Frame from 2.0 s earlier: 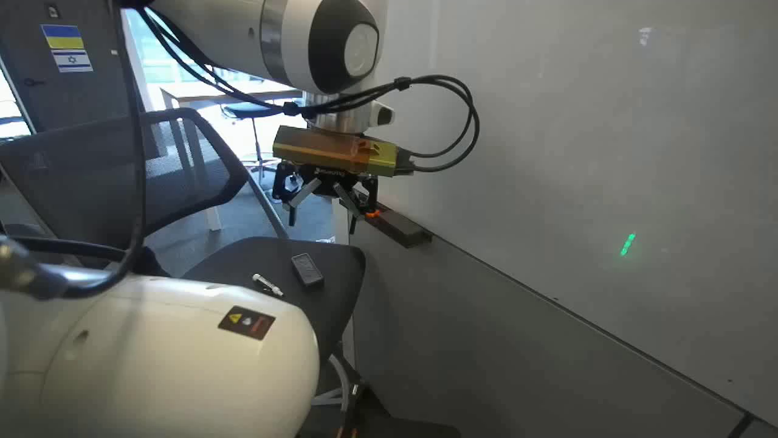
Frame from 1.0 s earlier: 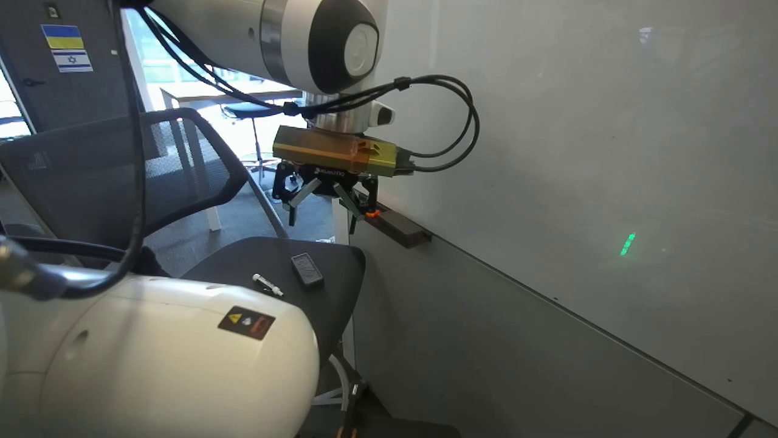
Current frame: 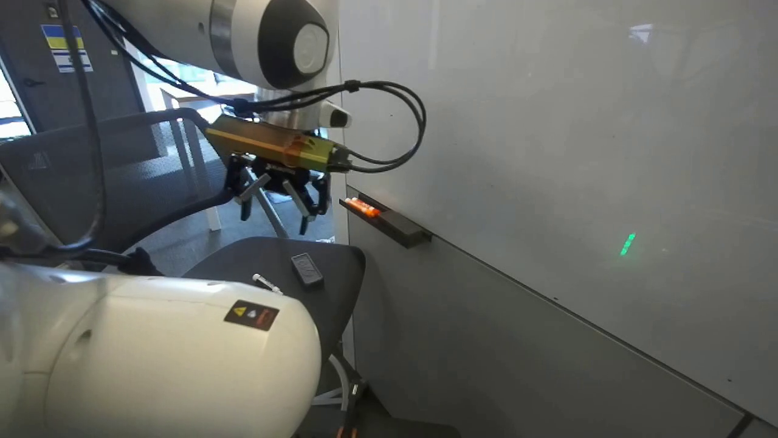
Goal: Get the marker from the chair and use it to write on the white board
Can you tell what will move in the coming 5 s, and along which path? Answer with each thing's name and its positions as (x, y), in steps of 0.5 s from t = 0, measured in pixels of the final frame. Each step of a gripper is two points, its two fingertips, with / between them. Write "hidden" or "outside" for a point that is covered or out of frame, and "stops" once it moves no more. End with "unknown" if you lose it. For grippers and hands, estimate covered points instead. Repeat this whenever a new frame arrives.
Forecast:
gripper: (303, 232)/(250, 220) (234, 264)/(194, 250) (173, 310)/(146, 289) (174, 309)/(148, 287) (145, 305)/(134, 276) (203, 262)/(201, 234) (239, 263)/(246, 236) (217, 252)/(231, 226) (228, 252)/(249, 231) (241, 252)/(265, 235) (245, 264)/(269, 246)

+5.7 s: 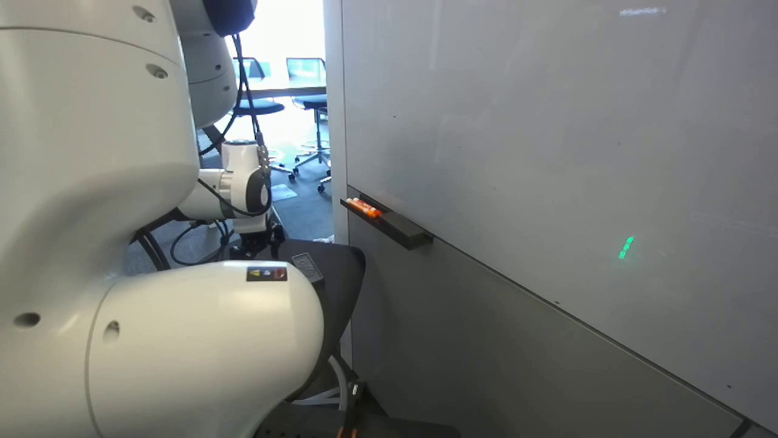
white marker: hidden hidden hidden hidden hidden (236, 229) (235, 187) (252, 157) (276, 133) (292, 129) (298, 126)
gripper: (249, 278)/(274, 259) (256, 288)/(280, 268) (262, 283)/(280, 267) (264, 278)/(270, 273) (244, 273)/(249, 268) (212, 235)/(216, 229) (208, 191)/(210, 185) (233, 164)/(234, 158) (256, 143)/(255, 137) (280, 139)/(278, 134) (289, 137)/(286, 131)

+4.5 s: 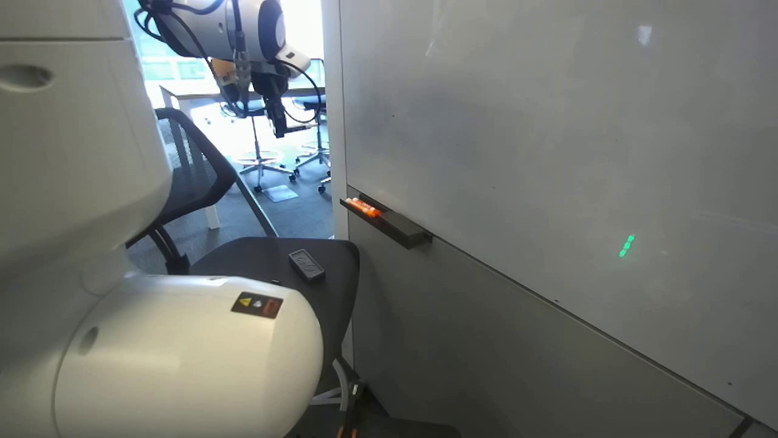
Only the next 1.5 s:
white marker: (293, 129) (299, 126) (330, 119) (349, 113)
gripper: (281, 139)/(279, 134) (289, 136)/(286, 131) (311, 133)/(308, 127) (353, 135)/(351, 131)

